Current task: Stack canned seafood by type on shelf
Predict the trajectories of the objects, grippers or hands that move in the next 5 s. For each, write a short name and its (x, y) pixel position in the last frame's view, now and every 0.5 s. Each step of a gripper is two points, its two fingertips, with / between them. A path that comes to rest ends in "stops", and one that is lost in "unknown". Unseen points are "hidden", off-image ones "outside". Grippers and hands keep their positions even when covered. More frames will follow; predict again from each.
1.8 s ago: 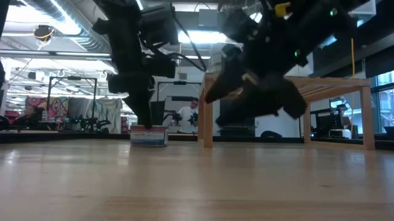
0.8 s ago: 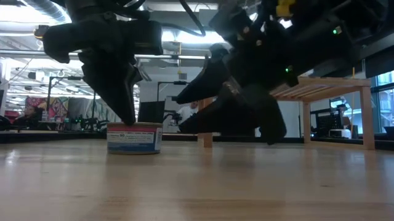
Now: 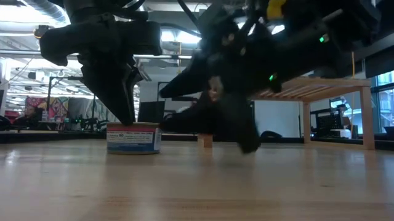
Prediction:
red, white and blue can: (134, 138) (136, 138) (135, 138) (133, 136) (136, 130) (142, 126) (146, 124) (147, 122) (166, 115) (198, 73) (214, 68)
robot's left gripper: (129, 124)/(126, 124) (127, 135)/(124, 136) (122, 136)/(122, 136) (122, 119)/(122, 119) (129, 113)/(129, 113) (142, 97)/(142, 97) (142, 97)/(142, 97) (143, 96)/(143, 96) (157, 87)/(154, 82) (189, 33)/(187, 26) outside
robot's right gripper: (164, 124)/(165, 95) (145, 131)/(150, 96) (150, 140)/(155, 106) (151, 142)/(154, 106) (152, 141)/(153, 103) (156, 140)/(157, 103) (160, 141)/(162, 108) (161, 136)/(162, 113) (173, 119)/(174, 96) (201, 77)/(203, 56) (218, 71)/(219, 50)

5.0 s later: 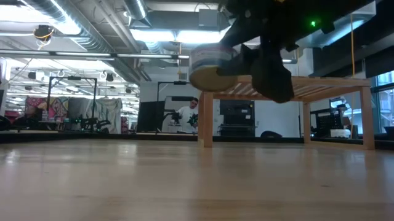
red, white and blue can: (214, 68) (248, 45) (267, 39) (275, 44) (284, 49) (285, 56) (284, 60) (285, 61) (285, 63) (285, 64) (286, 66)
robot's left gripper: outside outside outside (278, 6)/(280, 6) (272, 28)/(273, 29) (281, 38)/(282, 40) (278, 46)/(280, 48) (280, 45)/(281, 48) (283, 51)/(284, 54) (274, 56)/(276, 59) (277, 53)/(279, 56)
robot's right gripper: (218, 71)/(219, 50) (248, 46)/(248, 28) (285, 40)/(282, 24) (290, 53)/(287, 39) (287, 51)/(283, 35) (289, 58)/(285, 42) (289, 64)/(285, 48) (286, 65)/(282, 47) (287, 67)/(282, 48) (290, 69)/(282, 50) (291, 72)/(284, 55)

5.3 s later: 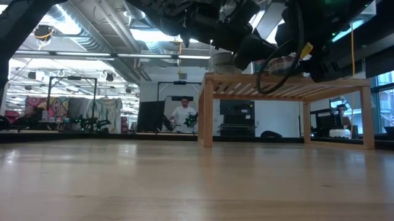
robot's left gripper: (279, 52)/(281, 54) (281, 49)/(283, 51) (278, 51)/(279, 54) (284, 44)/(285, 47) (299, 27)/(301, 29) (322, 18)/(323, 18) (334, 6)/(334, 3) (337, 1)/outside (337, 0)/outside (335, 5)/(334, 2) (334, 5)/(334, 2)
robot's right gripper: (292, 73)/(284, 56) (289, 72)/(282, 55) (283, 63)/(276, 47) (290, 55)/(282, 44) (325, 45)/(312, 39) outside/(382, 23) outside outside outside outside outside

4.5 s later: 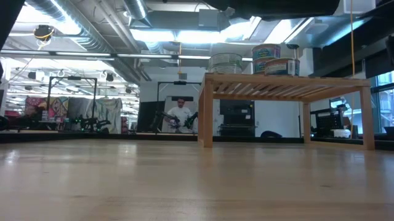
robot's left gripper: (335, 5)/(334, 2) (334, 5)/(334, 2) (334, 5)/(334, 2) (334, 5)/(334, 2) (334, 5)/(334, 2) (334, 6)/(334, 3) (332, 14)/(331, 11) (345, 44)/(344, 44) outside outside outside

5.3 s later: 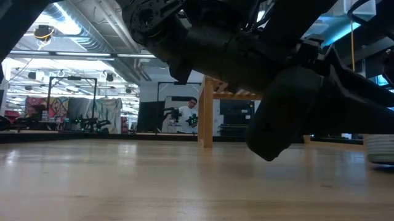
green and white can: (391, 144) (389, 142) (386, 141) (384, 139) (382, 138) (383, 136) (384, 135) (385, 133) (386, 131) (385, 117) (383, 83)
robot's left gripper: outside outside (389, 111)/(390, 143) (386, 113)/(384, 147) (390, 113)/(384, 150) (391, 111)/(385, 150) outside/(390, 144) (384, 108)/(377, 146) (389, 103)/(385, 130) (391, 101)/(387, 129) outside

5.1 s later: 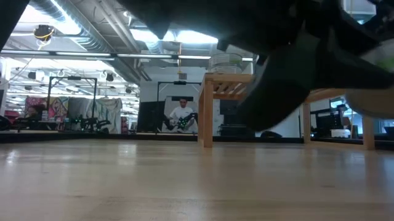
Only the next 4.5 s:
green and white can: (383, 79) (343, 40) (305, 26) (269, 34) (234, 42) (225, 46) (227, 50) stops
robot's left gripper: (393, 54)/(393, 78) (343, 18)/(344, 35) outside (231, 12)/(232, 20) (224, 34)/(224, 41) (223, 39)/(222, 46) (225, 46)/(224, 56) (222, 21)/(222, 30) outside (139, 11)/(139, 2)
robot's right gripper: outside (371, 26)/(372, 44) outside outside/(333, 8) (339, 19)/(335, 26) (338, 39)/(334, 46) (337, 40)/(334, 47) (337, 41)/(334, 47) (339, 43)/(334, 51) (334, 39)/(331, 46)

